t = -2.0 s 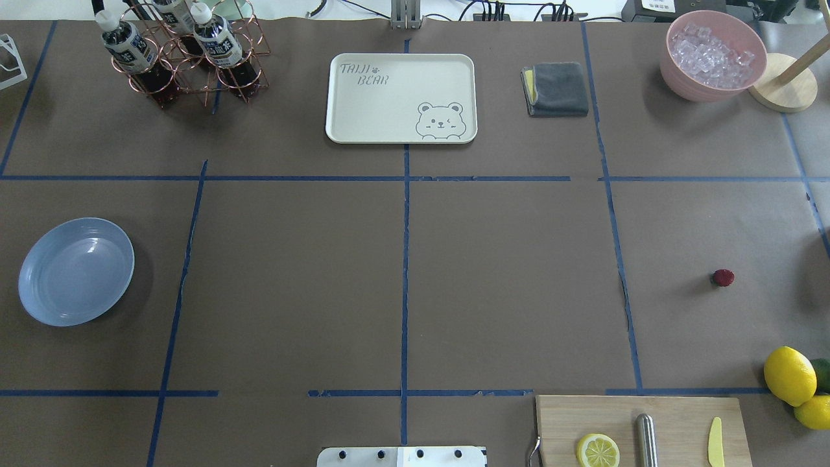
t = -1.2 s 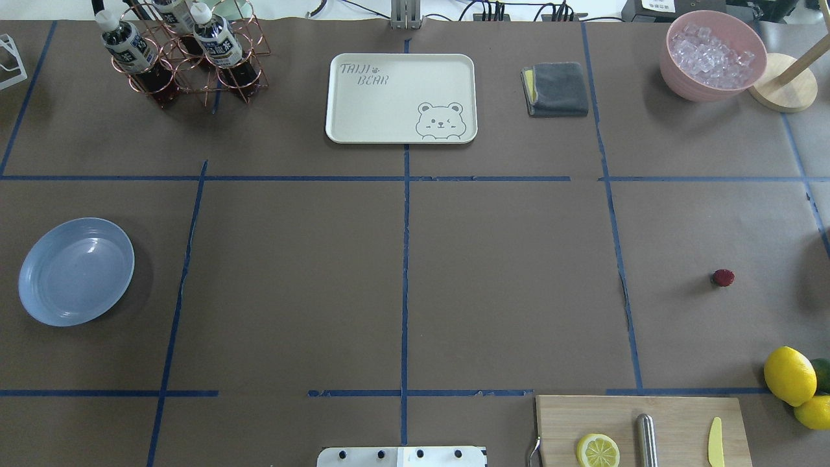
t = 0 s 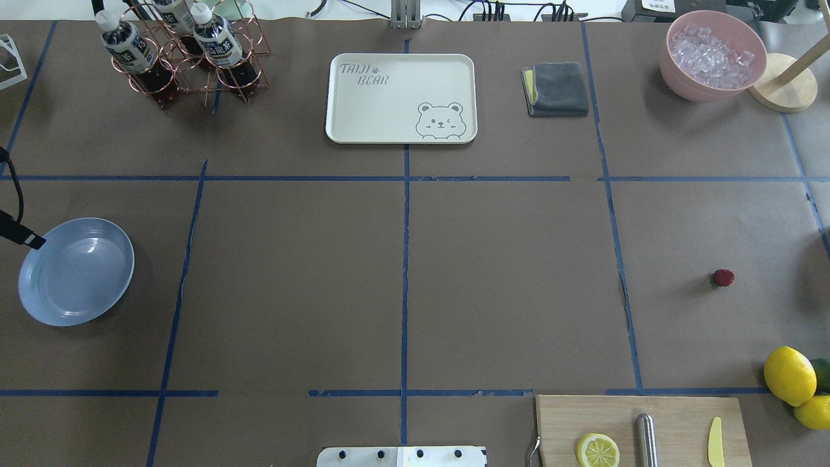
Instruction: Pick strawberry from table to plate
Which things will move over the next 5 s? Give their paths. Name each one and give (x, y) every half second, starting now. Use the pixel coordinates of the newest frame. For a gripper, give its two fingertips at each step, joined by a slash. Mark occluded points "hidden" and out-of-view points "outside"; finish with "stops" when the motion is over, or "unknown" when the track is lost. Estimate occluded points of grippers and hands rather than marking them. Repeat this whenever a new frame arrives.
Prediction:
light blue plate: (77, 271) (77, 271) (77, 271) (81, 273) (129, 281) (232, 274) (336, 266) (409, 261) stops
robot's left gripper: (9, 226)/(38, 245) (18, 231)/(50, 250) (31, 242)/(58, 259) (45, 251)/(55, 257) (77, 258)/(79, 259) (161, 227)/(163, 227) (311, 252)/(314, 251) (357, 268)/(360, 267) (354, 266)/(358, 265) (340, 261)/(359, 257) (303, 223)/(332, 215)
robot's right gripper: outside outside outside outside outside outside outside outside outside outside (785, 224)/(825, 225)

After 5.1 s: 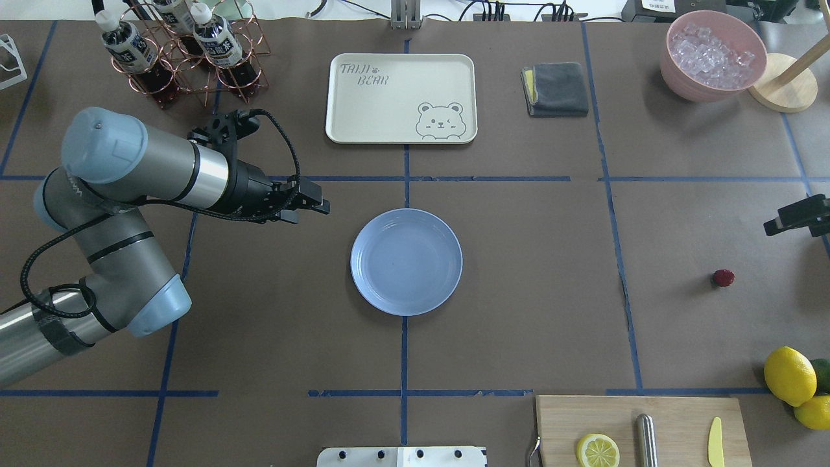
red strawberry: (722, 278) (722, 278) (722, 278) (722, 278) (723, 277) (702, 266) (638, 233) (522, 225) (423, 240) (399, 250) hidden
robot's left gripper: (299, 218)/(328, 209) (292, 209)/(321, 200) (291, 211)/(320, 201) (291, 211)/(320, 201) (291, 211)/(320, 201) (290, 211)/(320, 201) (290, 209)/(320, 199) (271, 203)/(301, 192) (216, 172)/(246, 164) (197, 157)/(228, 149) (195, 156)/(226, 149)
robot's right gripper: (767, 230)/(809, 231) (721, 249)/(765, 249) (704, 266)/(748, 267) (705, 273)/(747, 274) (709, 276)/(735, 276) (703, 270)/(719, 271) (632, 229)/(647, 234) (503, 221)/(518, 228) (410, 235)/(426, 242) (393, 250)/(409, 256) (396, 258)/(411, 265)

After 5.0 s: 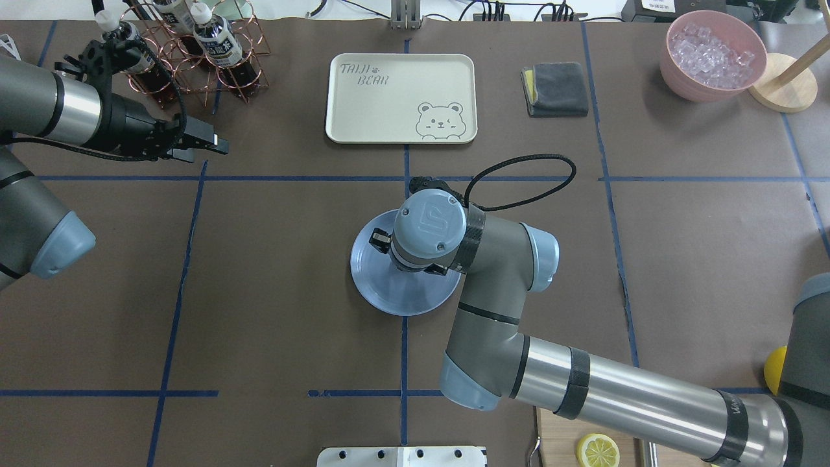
robot's left gripper: (195, 156)/(226, 149) (195, 158)/(226, 150) (194, 158)/(226, 150) (193, 158)/(226, 150) (192, 158)/(225, 150) (165, 150)/(199, 148) (58, 115)/(99, 127) outside outside outside outside
robot's right gripper: (396, 258)/(411, 264) (398, 259)/(413, 266) (400, 258)/(416, 265) (396, 254)/(421, 264) (401, 230)/(447, 250) (512, 209)/(564, 222) (644, 176)/(699, 182) (784, 158)/outside outside outside outside

